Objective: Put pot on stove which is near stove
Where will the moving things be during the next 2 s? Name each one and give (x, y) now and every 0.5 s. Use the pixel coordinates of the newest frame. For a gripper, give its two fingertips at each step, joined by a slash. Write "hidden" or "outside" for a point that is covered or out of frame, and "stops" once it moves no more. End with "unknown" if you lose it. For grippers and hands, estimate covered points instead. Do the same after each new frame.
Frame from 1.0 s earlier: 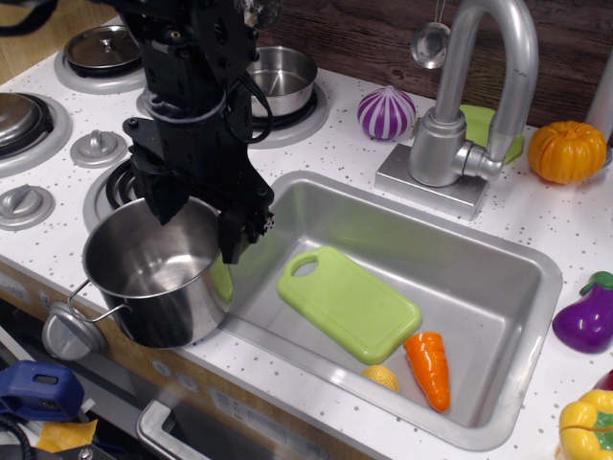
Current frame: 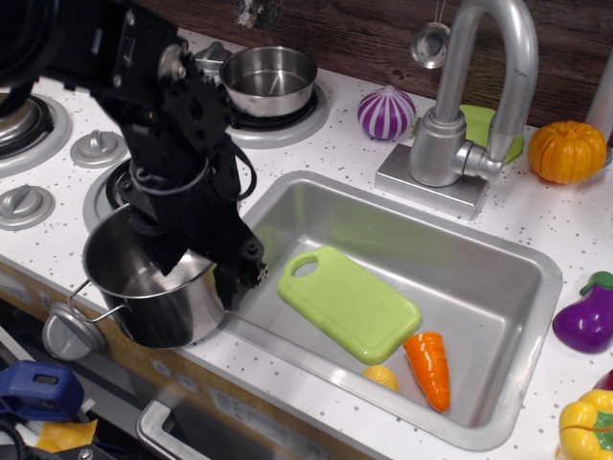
large steel pot: (159, 270) (154, 269) (127, 261) (119, 197) (138, 169)
black robot gripper: (166, 274)/(230, 309) (173, 295)/(215, 319) (174, 291)/(183, 297) (155, 227)/(165, 233) (157, 200)/(166, 206)

